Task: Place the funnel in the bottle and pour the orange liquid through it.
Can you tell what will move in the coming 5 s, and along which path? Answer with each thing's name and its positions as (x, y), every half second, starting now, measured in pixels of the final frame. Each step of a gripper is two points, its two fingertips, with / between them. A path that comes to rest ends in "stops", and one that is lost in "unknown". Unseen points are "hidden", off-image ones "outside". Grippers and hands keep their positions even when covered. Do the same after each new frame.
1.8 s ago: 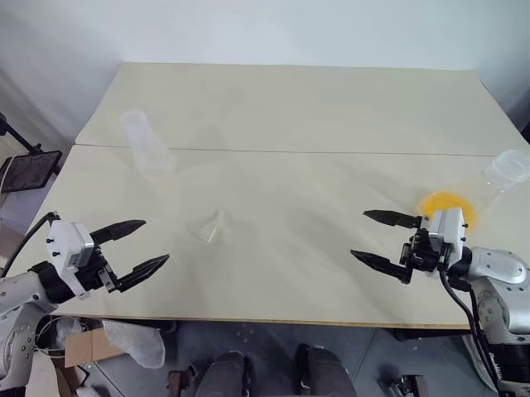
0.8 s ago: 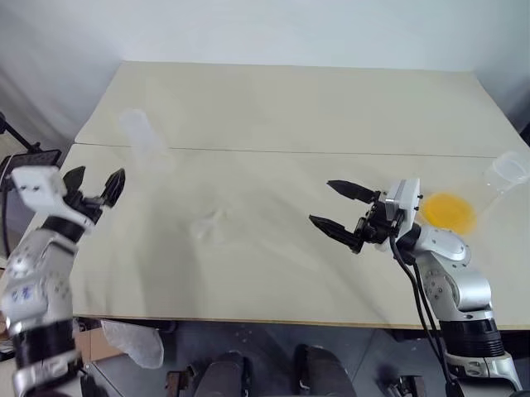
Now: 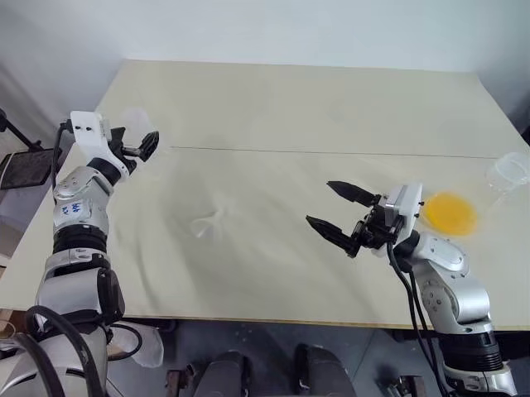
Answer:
frosted plastic bottle: (148, 144) (166, 140) (215, 131) (255, 156) (295, 181) (313, 193) (305, 189) stops
small clear funnel: (209, 226) (209, 226) (209, 226) (209, 226) (209, 226) (209, 226) (209, 226) (209, 226) (209, 226) (209, 226) (215, 216)
left gripper: (125, 127)/(157, 131) (148, 117)/(175, 124) (210, 105)/(223, 122) (254, 131)/(265, 151) (299, 156)/(307, 180) (314, 167)/(321, 197) (253, 166)/(265, 198) (157, 199)/(182, 223) (142, 229)/(171, 249) (190, 217)/(207, 230) (210, 209)/(217, 214)
right gripper: (326, 183)/(306, 217) (331, 186)/(309, 218) (348, 189)/(323, 221) (366, 198)/(338, 229) (385, 208)/(352, 238) (408, 219)/(373, 250) (403, 221)/(372, 257) (352, 212)/(334, 253) (330, 214)/(319, 257) (337, 220)/(324, 262) (350, 226)/(332, 265)

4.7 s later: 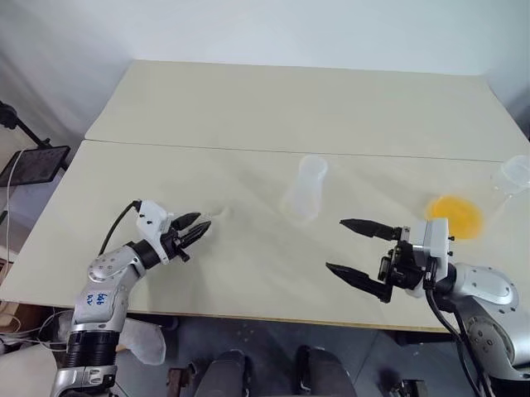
small clear funnel: (209, 226) (219, 210) (264, 149) (291, 152) (302, 154) (306, 149) (308, 161) (320, 159) (318, 159) stops
left gripper: (201, 213)/(211, 222) (215, 207)/(221, 209) (259, 145)/(262, 148) (286, 150)/(289, 153) (296, 153)/(299, 157) (301, 146)/(304, 150) (301, 157)/(305, 161) (310, 156)/(313, 161) (286, 174)/(288, 194) (262, 191)/(263, 226) (264, 189)/(269, 229)
right gripper: (340, 222)/(325, 263) (357, 228)/(336, 267) (362, 232)/(336, 268) (362, 233)/(332, 268) (361, 233)/(330, 267) (362, 233)/(330, 266) (362, 229)/(330, 263) (362, 227)/(328, 261) (412, 224)/(370, 251) (463, 220)/(413, 241) (519, 272)/(478, 283)

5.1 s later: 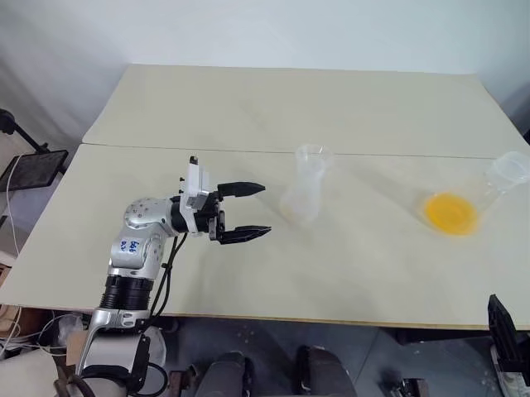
large clear flask: (478, 198) (478, 198) (478, 198) (472, 190) (463, 178) (463, 178) (463, 178) (457, 171) (446, 160) (416, 149) (383, 147)
left gripper: (266, 188)/(272, 228) (260, 187)/(267, 227) (261, 182)/(269, 224) (262, 182)/(270, 224) (262, 181)/(270, 224) (260, 182)/(268, 225) (258, 183)/(266, 226) (258, 183)/(266, 224) (258, 182)/(267, 223) (254, 179)/(265, 219) (248, 174)/(264, 210)
right gripper: (528, 285)/(492, 294) (528, 189)/(490, 190) (528, 168)/(495, 167) (524, 166)/(498, 163) (514, 167)/(491, 163) (515, 163)/(477, 158) (515, 160)/(463, 152) (507, 148)/(457, 142) (493, 138)/(449, 131) (441, 123)/(402, 136) (374, 123)/(347, 155)

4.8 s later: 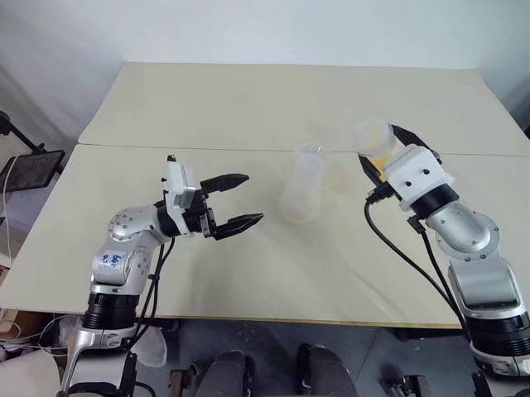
large clear flask: (388, 152) (375, 138) (376, 128) (379, 117) (382, 109) (384, 107) (386, 105) (388, 101) (387, 100) (387, 99) (389, 95)
left gripper: (249, 177)/(264, 214) (245, 169)/(265, 204) (247, 172)/(266, 207) (251, 174)/(270, 208) (252, 173)/(272, 208) stops
right gripper: (390, 124)/(358, 154) (351, 122)/(331, 156) (346, 121)/(330, 154) (342, 118)/(330, 150) (342, 114)/(332, 146) (343, 114)/(334, 145) (344, 113)/(335, 144) (344, 110)/(336, 142) stops

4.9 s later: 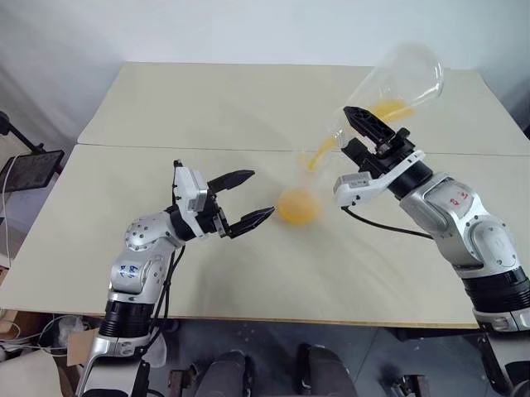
large clear flask: (389, 96) (389, 92) (388, 89) (385, 89) (379, 97) (386, 116) (456, 164) (487, 187) (492, 192) stops
left gripper: (255, 171)/(275, 208) (255, 172)/(275, 208) (255, 172)/(275, 207) (255, 171)/(276, 206) (256, 170)/(277, 204) (257, 168)/(278, 203) (259, 166)/(279, 202) (259, 165)/(279, 202) (258, 168)/(277, 205) (242, 182)/(259, 218) (218, 203)/(231, 238)
right gripper: (344, 107)/(336, 138) (342, 106)/(336, 137) (340, 106)/(335, 137) (338, 108)/(334, 138) (336, 110)/(330, 141) (361, 116)/(346, 145) (478, 148)/(451, 152) (528, 156)/(494, 151) (528, 146)/(512, 139) (489, 156)/(466, 169) (414, 204)/(387, 242)

